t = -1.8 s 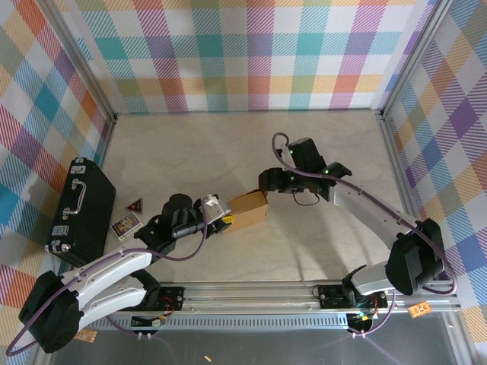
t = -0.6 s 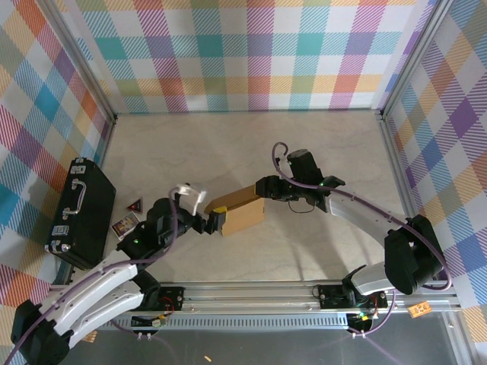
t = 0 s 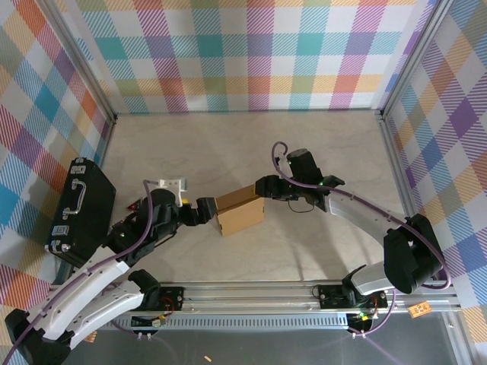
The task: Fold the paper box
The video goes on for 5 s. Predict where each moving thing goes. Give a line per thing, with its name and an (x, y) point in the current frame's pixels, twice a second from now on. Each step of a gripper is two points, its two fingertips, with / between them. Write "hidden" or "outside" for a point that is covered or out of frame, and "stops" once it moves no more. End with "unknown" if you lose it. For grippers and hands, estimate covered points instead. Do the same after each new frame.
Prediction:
brown cardboard box: (239, 210) (238, 212) (238, 213) (239, 213) (239, 214) (241, 214) (240, 216) (237, 220) (242, 224) (238, 202) (241, 201)
robot's left gripper: (188, 201)/(213, 200) (180, 201)/(206, 198) (178, 189)/(204, 188) (173, 194)/(200, 192) (171, 201)/(197, 198) (191, 209)/(211, 204) (195, 207)/(214, 203) (193, 206)/(212, 202) (190, 202)/(208, 197) (209, 222)/(219, 221) (216, 222)/(225, 219)
robot's right gripper: (255, 191)/(264, 192) (257, 192)/(273, 189) (259, 208)/(260, 177) (249, 217)/(238, 192) (242, 210)/(237, 197) (247, 213)/(243, 199) (242, 205)/(239, 191) (239, 193)/(239, 191) (243, 196)/(243, 195) (246, 178)/(246, 178) (248, 179)/(248, 179)

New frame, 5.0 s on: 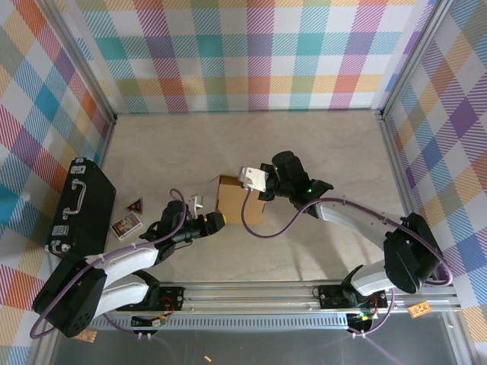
brown cardboard box: (241, 201) (237, 199) (238, 198) (240, 194) (244, 196) (239, 196) (238, 198) (238, 201) (238, 207) (238, 213) (239, 211)
robot's left gripper: (216, 222)/(225, 219) (207, 218)/(220, 214) (202, 218)/(216, 214) (201, 211)/(217, 206) (188, 196)/(208, 189) (197, 176)/(216, 185) (211, 180)/(222, 194) (210, 184)/(215, 192) (213, 189)/(214, 189) (212, 190)/(212, 191) (210, 191)/(210, 192)
robot's right gripper: (248, 179)/(248, 179) (246, 184)/(246, 183) (248, 187)/(248, 187) (251, 188)/(251, 188) (252, 180)/(252, 179) (248, 181)/(248, 181) (248, 184)/(248, 183) (248, 186)/(248, 186) (248, 187)/(248, 186) (246, 197)/(251, 166) (262, 224)/(274, 196)

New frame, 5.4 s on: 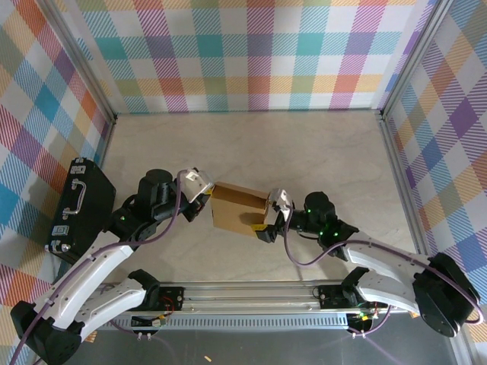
brown cardboard box: (240, 210) (238, 206) (237, 203) (237, 203) (237, 207) (237, 210) (238, 211) (240, 213) (243, 215) (247, 217) (249, 219)
robot's left gripper: (210, 189)/(210, 190) (209, 191)/(210, 191) (211, 193)/(211, 193) (212, 193)/(212, 194) (211, 198)/(211, 198) (212, 202)/(212, 202) (213, 204)/(214, 204) (215, 203)/(215, 203) (217, 206)/(217, 206) (218, 208)/(219, 208) (223, 208)/(224, 208)
robot's right gripper: (252, 225)/(262, 201) (250, 219)/(255, 203) (251, 218)/(255, 202) (251, 219)/(255, 203) (251, 221)/(255, 205) (253, 223)/(256, 208) (251, 223)/(255, 209) (249, 220)/(255, 201) (251, 221)/(261, 195) (263, 220)/(277, 196) (271, 188)/(290, 189)

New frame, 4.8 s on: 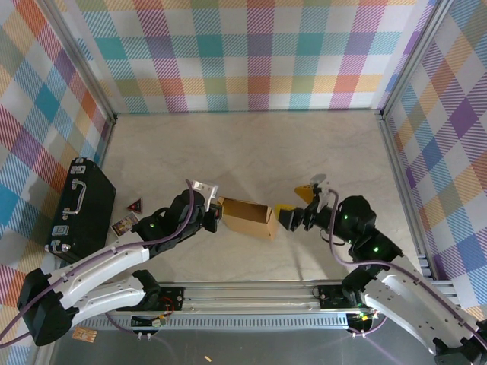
robot's left gripper: (220, 207)/(221, 207) (223, 208)/(224, 208) (226, 209)/(226, 209) (227, 208)/(227, 208) (228, 208)/(228, 208) (228, 209)/(229, 209) (218, 209)/(234, 216) (201, 201)/(220, 199) (217, 209)/(231, 205) (222, 214)/(229, 211) (221, 213)/(227, 210)
robot's right gripper: (276, 205)/(294, 191) (268, 195)/(288, 202) (269, 218)/(288, 225) (274, 198)/(291, 192) (257, 219)/(263, 201) (257, 210)/(258, 209) (255, 208)/(255, 207) (254, 211)/(254, 210) (254, 212)/(254, 211) (256, 223)/(256, 211) (266, 203)/(285, 185)

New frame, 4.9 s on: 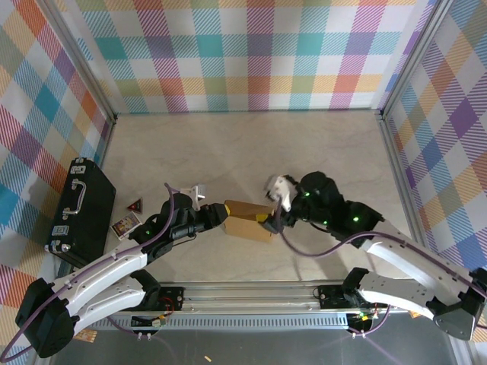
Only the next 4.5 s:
brown cardboard box: (249, 221) (249, 221) (249, 220) (249, 217) (248, 212) (246, 208) (245, 204) (242, 201) (240, 197) (238, 195)
robot's left gripper: (221, 213)/(227, 210) (222, 212)/(228, 210) (222, 212)/(228, 210) (222, 211)/(227, 209) (222, 208)/(225, 207) (210, 236)/(216, 234) (194, 217)/(210, 216) (157, 184)/(183, 180) (148, 185)/(172, 182) (152, 182)/(177, 179)
robot's right gripper: (259, 214)/(272, 188) (271, 207)/(287, 211) (269, 217)/(278, 222) (270, 217)/(274, 220) (269, 210)/(272, 212) (274, 241)/(278, 240) (271, 213)/(281, 213) (309, 178)/(332, 179) (325, 180)/(350, 182) (325, 175)/(350, 176)

